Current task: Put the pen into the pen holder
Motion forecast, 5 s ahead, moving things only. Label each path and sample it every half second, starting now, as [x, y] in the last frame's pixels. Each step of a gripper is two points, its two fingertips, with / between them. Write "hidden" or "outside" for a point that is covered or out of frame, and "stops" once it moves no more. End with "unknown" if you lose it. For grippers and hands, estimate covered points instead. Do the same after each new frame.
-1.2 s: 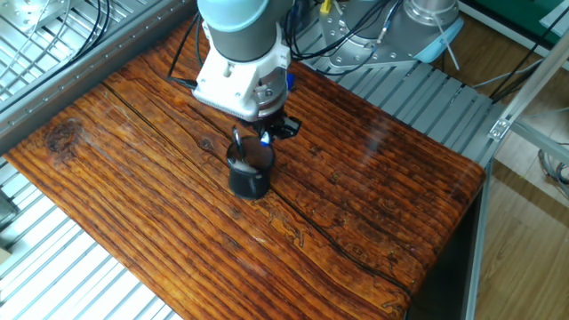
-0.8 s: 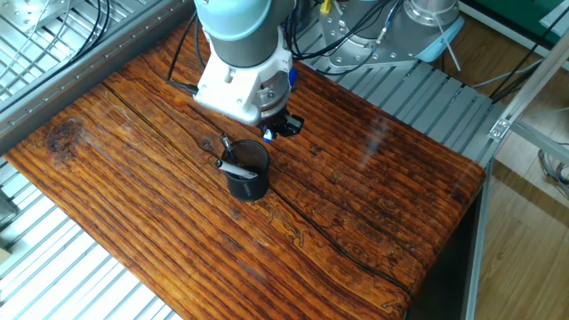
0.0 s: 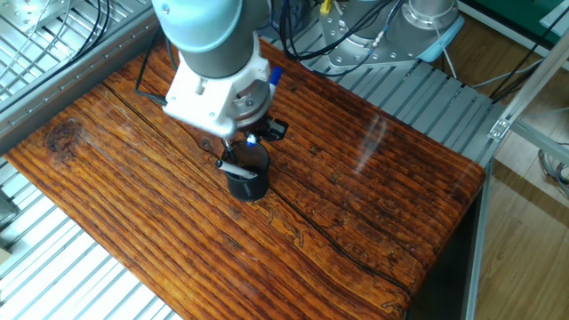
white pen with blue cap: [264, 106] [260, 116] [258, 126] [258, 134] [258, 141] [260, 143] [253, 157] [260, 173] stops
black mesh pen holder: [247, 171] [247, 171] [247, 171] [247, 171] [247, 172] [247, 172] [247, 183] [248, 192] stops
gray marker with black end: [236, 170] [236, 170] [236, 170] [236, 171] [236, 172] [236, 173] [240, 180] [242, 187] [244, 186] stops
slim black pen: [233, 157] [233, 157] [233, 157] hidden hidden hidden hidden [239, 180] stops
gripper: [257, 132]/[256, 132] [251, 142]/[251, 142] [250, 151]/[249, 151] [248, 161]/[248, 161] [252, 172]/[246, 170] [257, 182]/[239, 175] [259, 188]/[233, 179] [261, 192]/[232, 182] [258, 192]/[237, 184] [257, 183]/[237, 176] [255, 174]/[237, 168]

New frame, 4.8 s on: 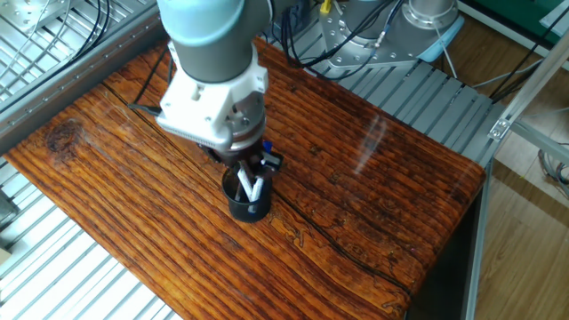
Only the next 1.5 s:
gripper: [257, 178]/[238, 171] [241, 170]/[238, 169] [229, 171]/[229, 171] [224, 171]/[223, 171]

